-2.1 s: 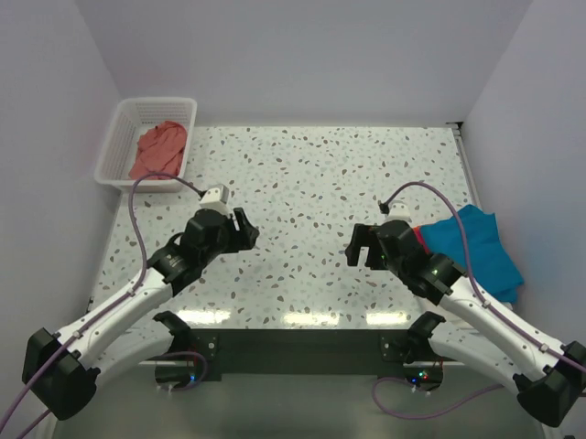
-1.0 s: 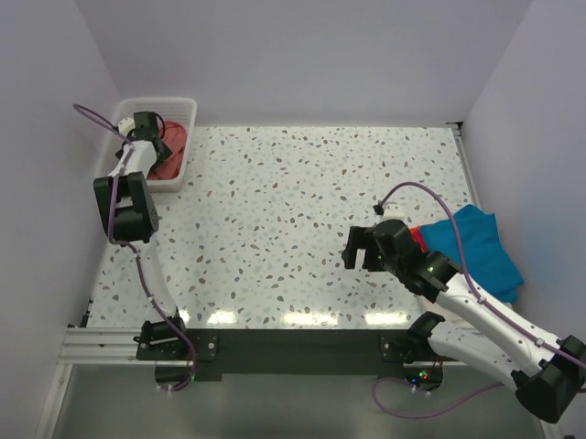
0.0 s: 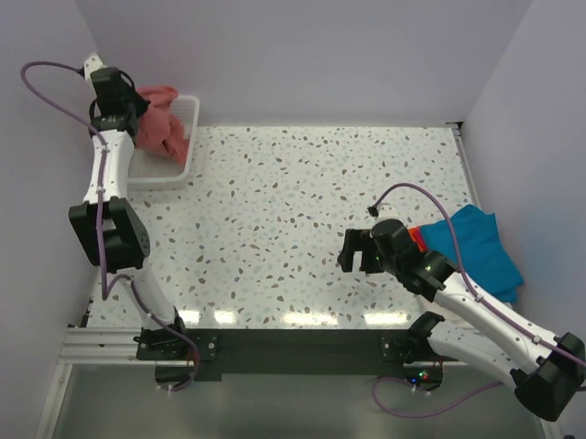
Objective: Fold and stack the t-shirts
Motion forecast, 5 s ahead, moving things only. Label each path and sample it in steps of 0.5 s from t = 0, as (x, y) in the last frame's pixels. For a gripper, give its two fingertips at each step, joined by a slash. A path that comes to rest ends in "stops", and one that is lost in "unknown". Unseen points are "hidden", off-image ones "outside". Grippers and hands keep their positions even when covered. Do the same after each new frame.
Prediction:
salmon-red t-shirt: (159, 126) (194, 134) (252, 177) (266, 209) (276, 230) (284, 230) (297, 235) (300, 228) (309, 216) stops
robot's left gripper: (140, 99)/(141, 98) (163, 31)/(164, 31) (221, 115)/(234, 110) (247, 194)/(256, 192) (259, 273)/(264, 272) (256, 280)/(266, 279) (235, 269)/(244, 265) (240, 197)/(244, 195) (218, 175)/(235, 167) (200, 255)/(213, 245) (209, 258)/(220, 250)
robot's right gripper: (339, 259)/(368, 257) (339, 256)/(369, 254) (343, 248)/(373, 248) (317, 256)/(345, 254) (290, 247)/(312, 246) (342, 231)/(342, 231) (381, 219)/(381, 219) (398, 218)/(398, 218) (400, 218)/(400, 218) (394, 218)/(394, 218) (393, 225)/(393, 225)

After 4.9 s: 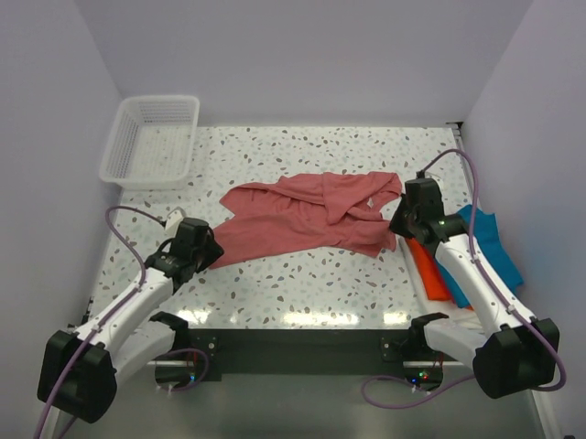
salmon-red t-shirt: (309, 216) (309, 216) (306, 212) (299, 200) (309, 219) (294, 191) (309, 87) (309, 176) (304, 204) (304, 192) (303, 186)
robot's left gripper: (209, 257)/(220, 248) (208, 265)/(218, 257) (214, 258)/(214, 258) (194, 184)/(194, 184) (150, 136)/(150, 136) (206, 71)/(206, 71) (171, 38)/(171, 38) (206, 218)/(206, 218) (201, 240)/(201, 240) (202, 207)/(202, 207) (200, 201)/(200, 201)
robot's right gripper: (393, 224)/(393, 224) (393, 225)/(393, 225) (393, 225)/(393, 225) (411, 185)/(411, 185) (474, 144)/(474, 144) (392, 75)/(392, 75) (438, 52)/(438, 52) (392, 239)/(392, 239) (390, 264)/(390, 264) (383, 217)/(383, 217) (385, 192)/(385, 192)

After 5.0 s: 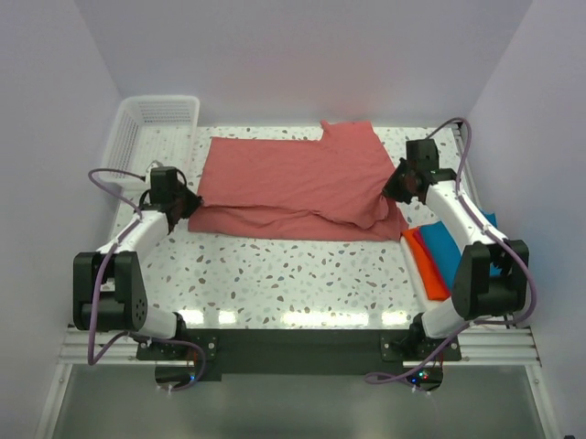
robot's left gripper: (200, 201)/(200, 201) (200, 202)/(200, 202) (198, 200)/(207, 189) (194, 193)/(207, 177) (201, 207)/(214, 193) (202, 223)/(215, 210) (202, 228)/(214, 215) stops
robot's right gripper: (384, 193)/(384, 193) (388, 192)/(388, 192) (377, 166)/(386, 174) (376, 170)/(395, 183) (365, 192)/(385, 202) (359, 197)/(378, 206) (354, 203)/(362, 207) (353, 175)/(353, 175) (346, 175)/(366, 182) (361, 183)/(368, 186) (351, 181)/(356, 183)

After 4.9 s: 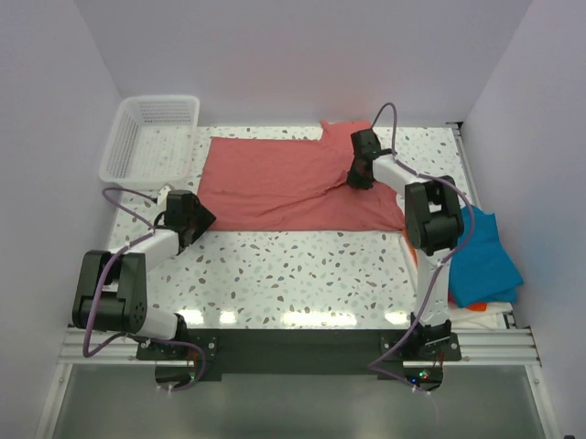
salmon-red t-shirt: (303, 182) (303, 182) (303, 182) (303, 182) (303, 182) (303, 182) (302, 182) (299, 182) (302, 211) (304, 227) (304, 230)
robot's left gripper: (201, 229)/(212, 216) (201, 229)/(213, 217) (201, 229)/(213, 216) (199, 228)/(212, 215) (194, 225)/(207, 212) (190, 232)/(203, 218) (192, 227)/(203, 217) (196, 219)/(196, 219) (188, 239)/(188, 239) (182, 248)/(194, 234) (204, 185)/(215, 178)
robot's right gripper: (352, 184)/(357, 186) (339, 171)/(350, 174) (327, 161)/(349, 166) (341, 152)/(363, 158) (368, 200)/(391, 210) (371, 226)/(391, 237) (381, 222)/(391, 229) (389, 208)/(389, 209) (400, 243)/(400, 243) (387, 239)/(410, 253) (364, 163)/(386, 173)

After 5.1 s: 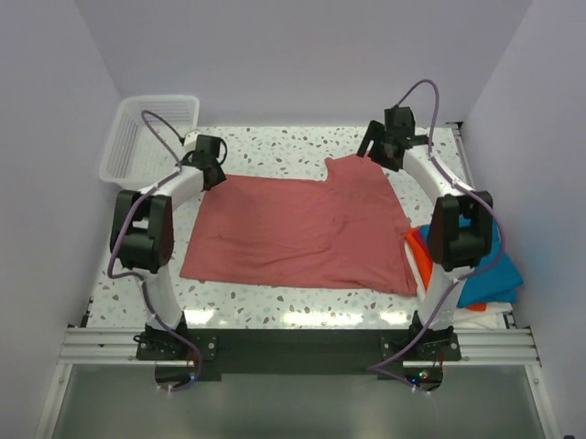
salmon-red t-shirt: (304, 230) (304, 230) (304, 230) (304, 230) (303, 229) (300, 224) (297, 217) (296, 223) (296, 229) (295, 234) (295, 235)
robot's left gripper: (204, 184)/(216, 178) (206, 171)/(217, 168) (211, 172)/(219, 170) (215, 171)/(216, 171) (215, 170)/(215, 170) (207, 167)/(207, 167) (204, 156)/(204, 156) (198, 163)/(198, 163) (193, 187)/(193, 187) (190, 213)/(190, 213) (187, 221)/(202, 209)
robot's right gripper: (361, 154)/(382, 164) (361, 150)/(383, 156) (364, 156)/(386, 160) (367, 155)/(385, 159) (372, 155)/(372, 155) (374, 151)/(374, 151) (383, 133)/(383, 133) (389, 160)/(389, 160) (394, 198)/(394, 198) (394, 232)/(394, 232) (371, 224)/(389, 232)

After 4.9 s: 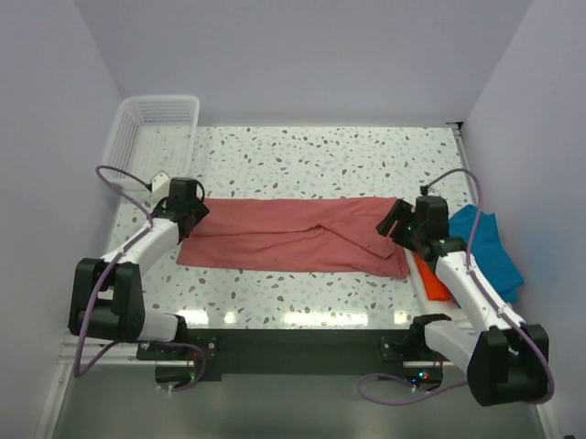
robot's left gripper: (184, 223)/(199, 210) (203, 230)/(219, 220) (205, 229)/(220, 219) (205, 230)/(220, 219) (205, 232)/(220, 222) (204, 233)/(220, 223) (205, 233)/(220, 223) (205, 234)/(221, 224) (206, 237)/(222, 227) (206, 237)/(224, 226) (215, 237)/(228, 230)
robot's right gripper: (377, 227)/(395, 236) (347, 201)/(364, 205) (340, 208)/(349, 210) (346, 219)/(346, 219) (334, 233)/(335, 233) (339, 211)/(355, 213) (347, 218)/(347, 218) (337, 229)/(337, 229) (328, 241)/(328, 241) (318, 244)/(339, 246) (344, 241)/(363, 246)

